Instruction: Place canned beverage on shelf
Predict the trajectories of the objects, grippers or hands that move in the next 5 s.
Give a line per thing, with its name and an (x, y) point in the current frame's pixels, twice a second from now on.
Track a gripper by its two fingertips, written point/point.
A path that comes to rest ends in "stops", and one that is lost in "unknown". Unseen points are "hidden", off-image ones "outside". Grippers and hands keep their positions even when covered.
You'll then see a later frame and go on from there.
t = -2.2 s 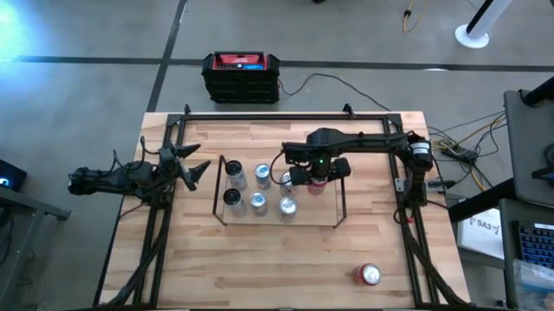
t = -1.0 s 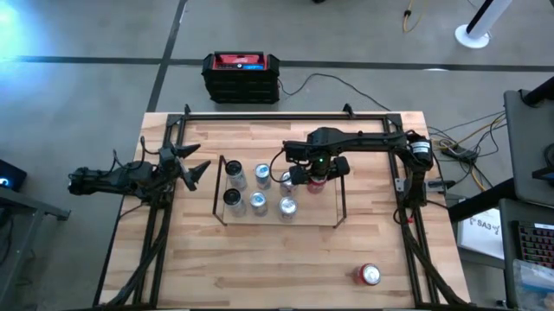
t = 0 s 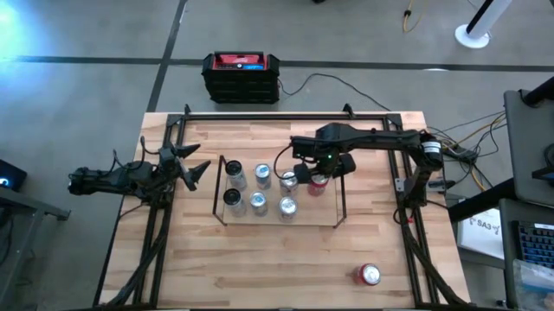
robot's right gripper: (309, 181)/(331, 177) (329, 188)/(350, 181) (354, 225)/(376, 215) (376, 267)/(396, 255) (372, 284)/(388, 266) (374, 283)/(388, 264) (374, 291)/(383, 267) (373, 294)/(377, 268) (369, 293)/(372, 267) (367, 290)/(372, 268) (365, 282)/(375, 267)

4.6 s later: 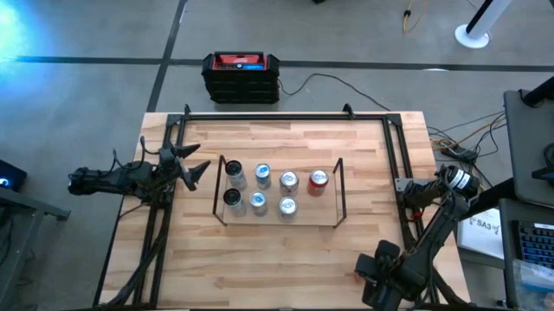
red soda can: (368, 276) (366, 271) (371, 264) (375, 260) (376, 260) (375, 260) stops
robot's right gripper: (367, 286)/(373, 267) (363, 281)/(375, 266) (361, 266)/(379, 262) (361, 259)/(379, 268) (365, 255)/(381, 268) (363, 257)/(382, 268) (359, 260)/(383, 268) (363, 271)/(380, 256) (366, 274)/(376, 253) (365, 270)/(378, 257) (362, 263)/(381, 264)

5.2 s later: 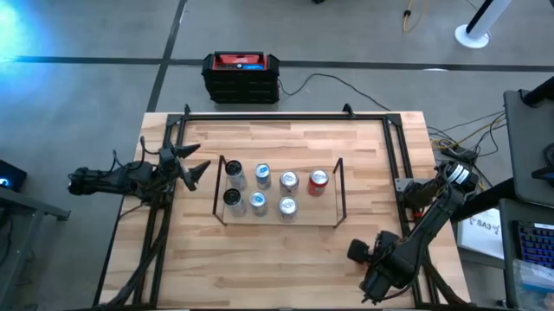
robot's right gripper: (362, 259)/(381, 268) (368, 259)/(386, 273) (367, 259)/(386, 272) (364, 260)/(387, 274) (365, 269)/(391, 269) (364, 265)/(390, 265) (365, 265)/(387, 266) (364, 271)/(382, 273) (354, 271)/(372, 269) (335, 259)/(353, 258) (321, 249)/(339, 243)

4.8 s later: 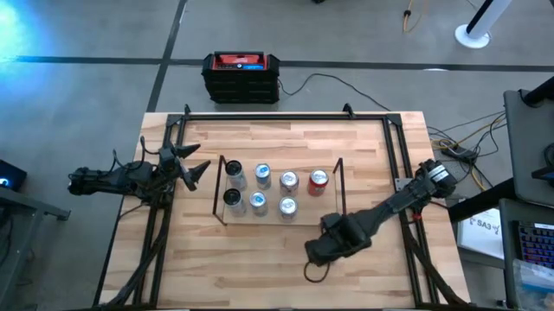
robot's right gripper: (323, 254)/(340, 249) (313, 243)/(330, 236) (306, 227)/(324, 220) (309, 219)/(326, 212) (310, 213)/(328, 208) (309, 211)/(327, 207) (309, 210)/(327, 207) (308, 209)/(328, 205) (307, 210)/(329, 206) (311, 220)/(334, 214) (325, 234)/(346, 223)

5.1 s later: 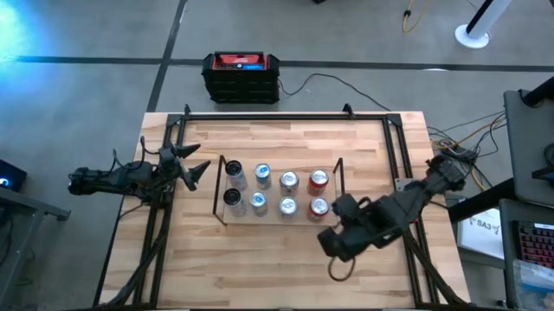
robot's right gripper: (327, 235)/(347, 223) (335, 229)/(352, 218) (351, 193)/(363, 186) (356, 194)/(363, 183) (358, 192)/(363, 182) (358, 188)/(365, 179) (357, 182)/(367, 175) (357, 178)/(369, 171) stops

